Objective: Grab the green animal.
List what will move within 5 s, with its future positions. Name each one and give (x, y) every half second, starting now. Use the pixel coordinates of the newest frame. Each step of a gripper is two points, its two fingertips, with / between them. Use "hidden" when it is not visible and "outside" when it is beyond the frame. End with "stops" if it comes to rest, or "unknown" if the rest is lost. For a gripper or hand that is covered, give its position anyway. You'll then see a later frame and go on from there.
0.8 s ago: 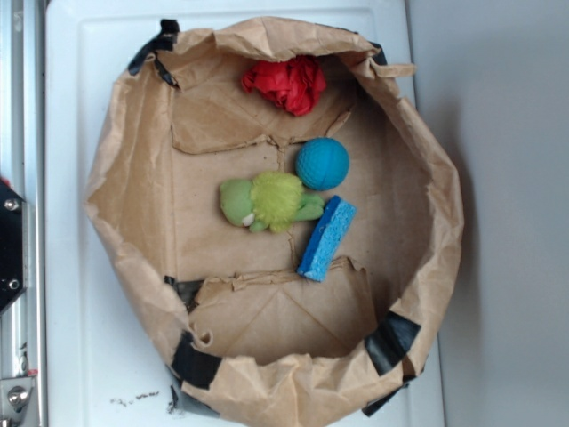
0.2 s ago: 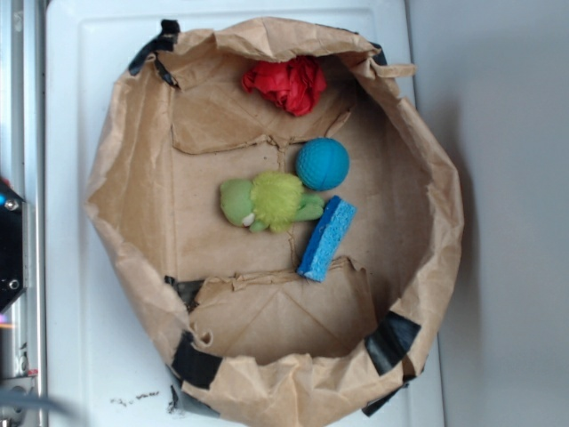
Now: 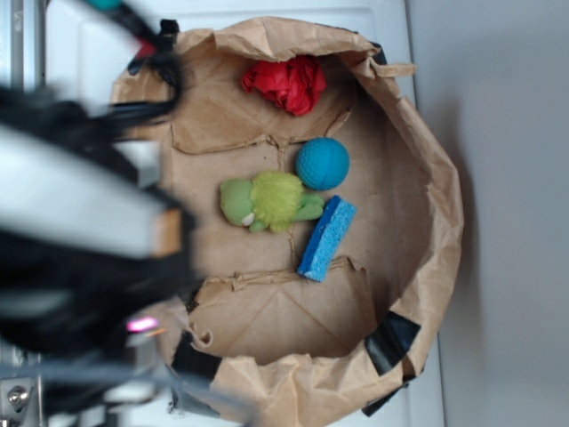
robot's right gripper: (127, 222)/(117, 371) (196, 217)/(184, 358) (235, 171)/(225, 279) (231, 156)/(227, 248) (225, 201)/(224, 284) (226, 218)/(231, 298) (221, 213)/(222, 300) (310, 154)/(319, 241) (315, 165)/(314, 247) (280, 161)/(272, 250) (278, 155)/(271, 239)

